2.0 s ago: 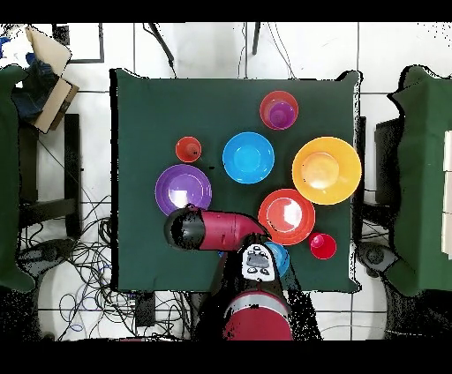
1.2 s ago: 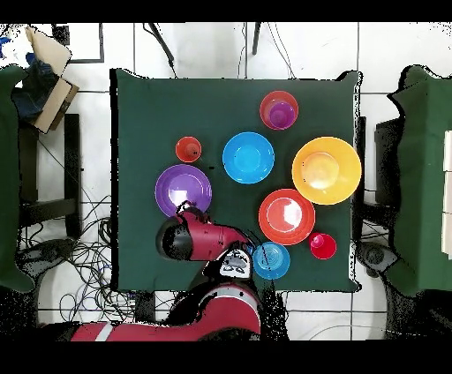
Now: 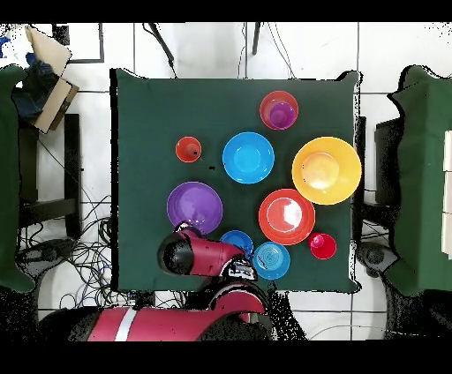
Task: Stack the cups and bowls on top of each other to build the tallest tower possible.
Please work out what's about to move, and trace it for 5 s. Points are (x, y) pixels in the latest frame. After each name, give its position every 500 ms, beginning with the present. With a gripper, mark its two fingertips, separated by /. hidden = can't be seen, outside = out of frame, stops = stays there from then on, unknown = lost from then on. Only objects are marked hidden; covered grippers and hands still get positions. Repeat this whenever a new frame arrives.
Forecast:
gripper: (192, 225)/(201, 234) (189, 224)/(199, 233) (192, 224)/(201, 233) (191, 230)/(201, 239) (189, 239)/(200, 247) (189, 249)/(199, 256) (195, 258)/(205, 266) (206, 263)/(216, 271) (212, 263)/(223, 271) (218, 259)/(228, 267) (220, 255)/(231, 261)

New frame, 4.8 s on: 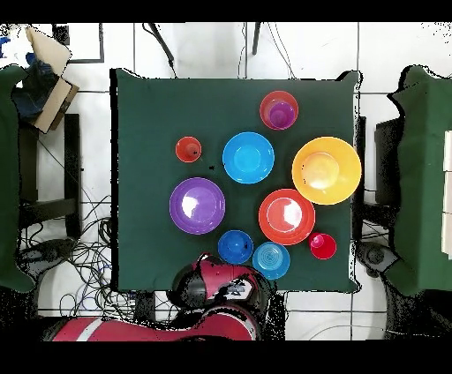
dark blue cup: (235, 248) (235, 246) (237, 243) (237, 240) (236, 235) (236, 230) (238, 228) stops
gripper: (219, 256)/(230, 263) (219, 254)/(231, 260) (220, 250)/(232, 255) (223, 249)/(234, 255) (224, 247)/(235, 252) (223, 241)/(235, 247) (221, 237)/(233, 243) (220, 236)/(232, 242) (220, 230)/(232, 236) (218, 225)/(230, 230) (219, 223)/(231, 227)

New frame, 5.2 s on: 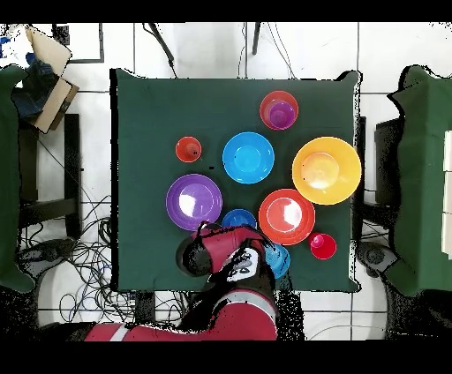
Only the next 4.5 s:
dark blue cup: (239, 226) (239, 226) (239, 237) (243, 237) (245, 235) (248, 229) hidden (255, 216) (281, 199) (301, 194)
gripper: (218, 223)/(231, 227) (215, 227)/(227, 230) (223, 233)/(223, 233) (225, 234)/(225, 234) (227, 229)/(227, 229) (234, 219)/(234, 219) (233, 216)/(233, 216) (241, 198)/(241, 198) (273, 183)/(273, 183) (309, 161)/(309, 161)

